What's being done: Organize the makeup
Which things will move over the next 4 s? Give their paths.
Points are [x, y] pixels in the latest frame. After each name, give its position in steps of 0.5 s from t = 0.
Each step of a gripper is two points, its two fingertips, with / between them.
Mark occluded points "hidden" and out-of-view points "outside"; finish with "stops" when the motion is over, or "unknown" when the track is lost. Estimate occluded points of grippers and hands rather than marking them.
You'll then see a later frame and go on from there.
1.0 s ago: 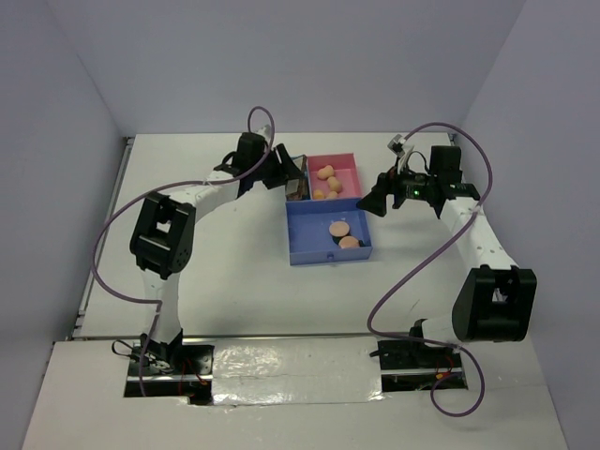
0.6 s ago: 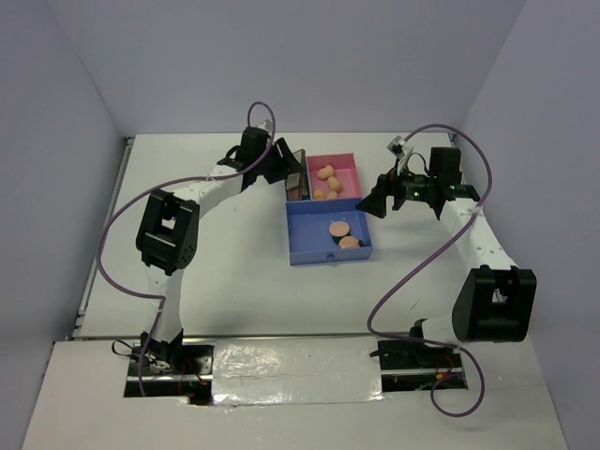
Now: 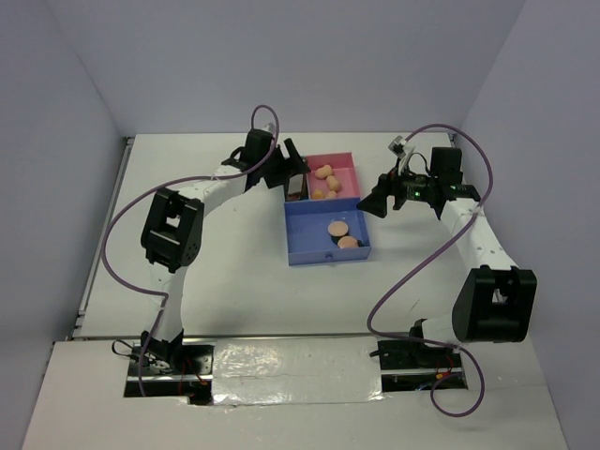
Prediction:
left gripper: [310, 171]/[290, 139] [309, 168]/[289, 136] [297, 156]/[279, 124] [254, 169]/[232, 139] [211, 183]/[177, 160] [215, 193]/[179, 172] [215, 200]/[180, 180] [216, 206]/[181, 186] [217, 209]/[182, 189]
right gripper: [356, 206]/[383, 217] [357, 206]/[384, 217] [358, 206]/[384, 217] [362, 199]/[387, 213] [373, 186]/[394, 206] [385, 179]/[395, 198] [392, 181]/[397, 199] [393, 188]/[398, 205] [394, 188]/[398, 205]

